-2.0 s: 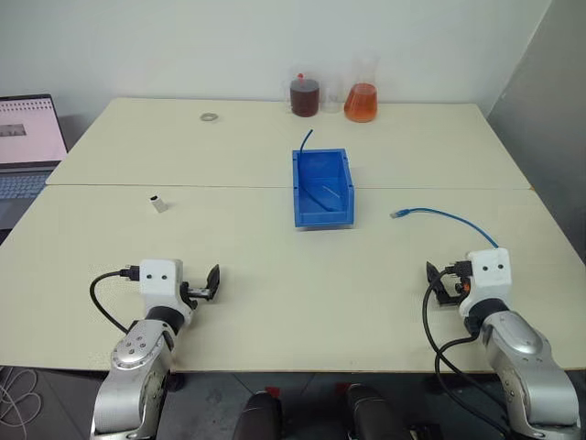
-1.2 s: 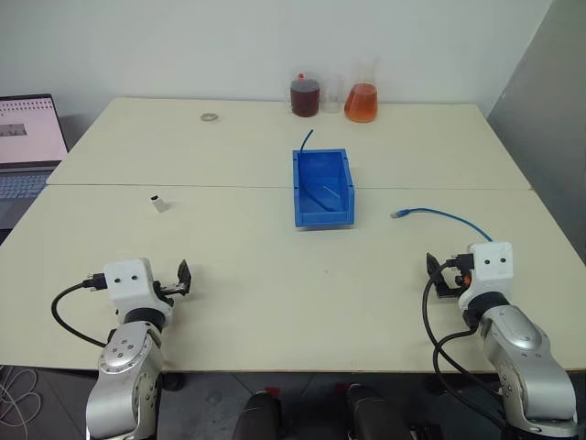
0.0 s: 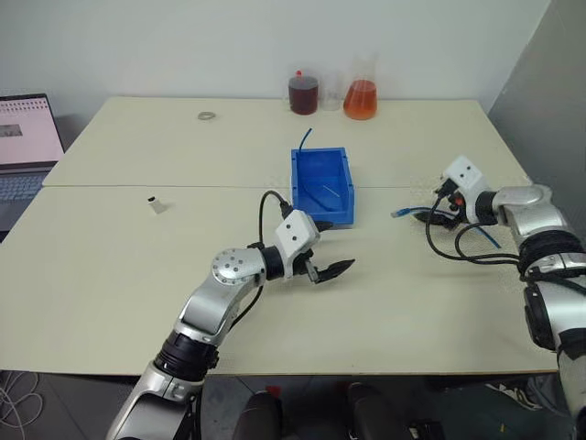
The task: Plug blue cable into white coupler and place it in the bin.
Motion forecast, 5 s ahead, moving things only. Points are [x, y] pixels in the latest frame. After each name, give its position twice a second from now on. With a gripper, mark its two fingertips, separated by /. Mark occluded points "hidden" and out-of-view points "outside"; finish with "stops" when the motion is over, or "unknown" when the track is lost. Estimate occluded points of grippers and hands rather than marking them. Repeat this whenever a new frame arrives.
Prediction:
blue ethernet cable: [451, 217] [451, 217] [449, 217] [443, 216] [443, 216] [443, 216] [443, 216] [443, 216] [440, 217] [434, 212] [449, 246]
left gripper: [333, 224]/[355, 260] [322, 228]/[347, 262] [318, 226]/[344, 259] [313, 222]/[340, 255] [296, 225]/[321, 258] [299, 222]/[324, 255] [298, 234]/[322, 268] [299, 237]/[323, 271] [300, 232]/[324, 266] [297, 241]/[320, 275] [265, 275]/[289, 310]
right gripper: [413, 214]/[437, 192] [417, 218]/[439, 197] [426, 219]/[446, 207] [436, 215]/[440, 213] [434, 220]/[439, 217] [430, 208]/[434, 205] [430, 217]/[457, 204] [435, 217]/[465, 211] [438, 220]/[445, 216] [442, 221]/[445, 218] [453, 248]/[456, 246]

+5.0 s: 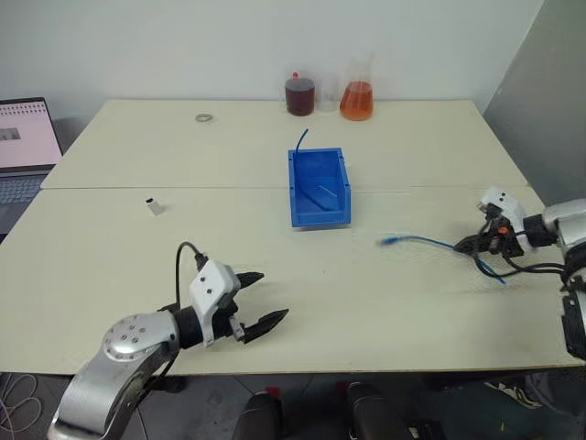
blue ethernet cable: [449, 246] [340, 254] [314, 261] stops
left gripper: [265, 275]/[289, 310] [243, 294]/[276, 322] [213, 288]/[253, 304] [206, 290]/[247, 303] [208, 286]/[248, 299] [201, 282]/[242, 294] [154, 243]/[202, 247] [140, 218]/[192, 217] [233, 248]/[248, 282] [260, 253]/[266, 281] [257, 267]/[260, 273]
right gripper: [453, 248]/[456, 246] [349, 257]/[352, 254] [322, 264]/[325, 262] [318, 270]/[323, 263] [318, 278]/[332, 253] [320, 273]/[332, 245] [320, 249]/[327, 213] [323, 228]/[328, 188] [332, 233]/[339, 194] [342, 238]/[353, 200] [344, 235]/[355, 198]

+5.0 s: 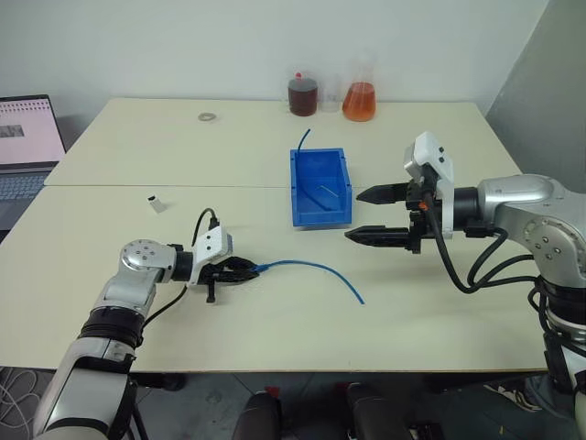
blue ethernet cable: [314, 265] [331, 236] [418, 108] [419, 133] [421, 159] [416, 161] [414, 162] [417, 156] [409, 151] [413, 148] [416, 147]
left gripper: [257, 267]/[260, 273] [277, 241]/[279, 246] [330, 161]/[332, 165] [330, 187]/[332, 191] [330, 212]/[332, 216] [327, 208]/[332, 216] [300, 215]/[311, 234] [205, 214]/[236, 224] [144, 207]/[187, 205] [140, 207]/[179, 202] [142, 206]/[174, 202]
right gripper: [344, 235]/[355, 198] [332, 225]/[344, 192] [324, 226]/[340, 207] [323, 217]/[332, 203] [322, 207]/[325, 199] [322, 205]/[324, 200] [323, 203]/[326, 200] [327, 194]/[330, 190] [321, 187]/[324, 183] [325, 182]/[328, 179] [326, 180]/[329, 176]

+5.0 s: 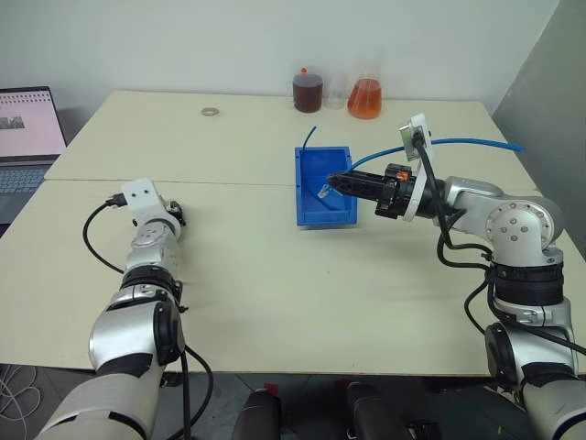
blue ethernet cable: [416, 147] [419, 144] [423, 146] [415, 164] [387, 197] [368, 220] [363, 224] [354, 221] [354, 221] [340, 217] [340, 214]
white coupler: hidden hidden hidden [268, 267] [300, 278] [305, 281] stops
left gripper: [142, 206]/[174, 202] [151, 203]/[165, 200] [190, 225]/[201, 228] [263, 262]/[268, 275] [295, 272]/[299, 286] [301, 275]/[304, 288] stops
right gripper: [326, 180]/[329, 176] [329, 177]/[332, 173] [333, 181]/[336, 177] [330, 206]/[332, 201] [311, 247]/[312, 240] [305, 270]/[306, 262] [300, 275]/[301, 267] [296, 273]/[296, 266] [299, 276]/[299, 268] [295, 276]/[294, 268] [301, 276]/[301, 269]

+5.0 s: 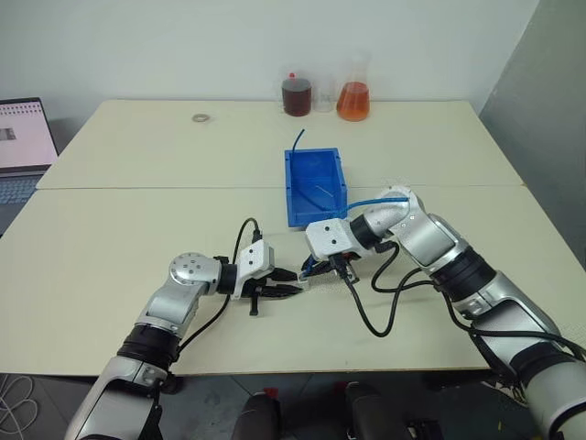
blue ethernet cable: [340, 214] [337, 213] [325, 210] [319, 211] [333, 211] [333, 210] [329, 208] [323, 208] [319, 209] [325, 218] [325, 220]
right gripper: [301, 276]/[301, 269] [301, 277]/[301, 269] [295, 276]/[293, 269] [287, 275]/[286, 268] [302, 276]/[301, 269] [303, 276]/[303, 269] [303, 276]/[301, 268] [299, 276]/[297, 268] [296, 278]/[292, 270] [296, 281]/[291, 273] [295, 282]/[290, 274]

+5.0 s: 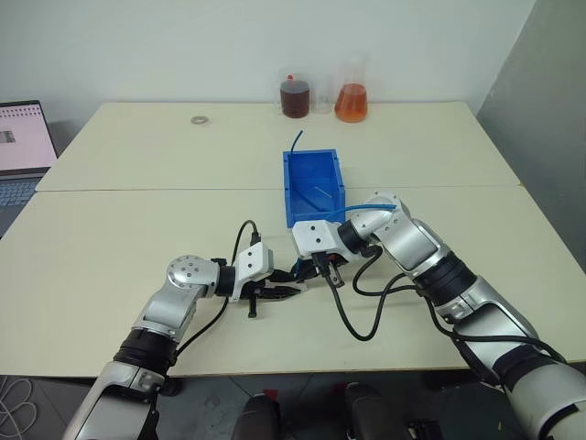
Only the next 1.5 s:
blue ethernet cable: [325, 220] [335, 216] [392, 116] [366, 145]
white coupler: [300, 285] [299, 282] [318, 170] [326, 189]
left gripper: [297, 279]/[301, 291] [287, 274]/[293, 308] [269, 199]/[299, 228] [262, 199]/[295, 223]
right gripper: [295, 282]/[290, 274] [290, 270]/[290, 262] [323, 153]/[322, 148] [320, 156]/[342, 146]

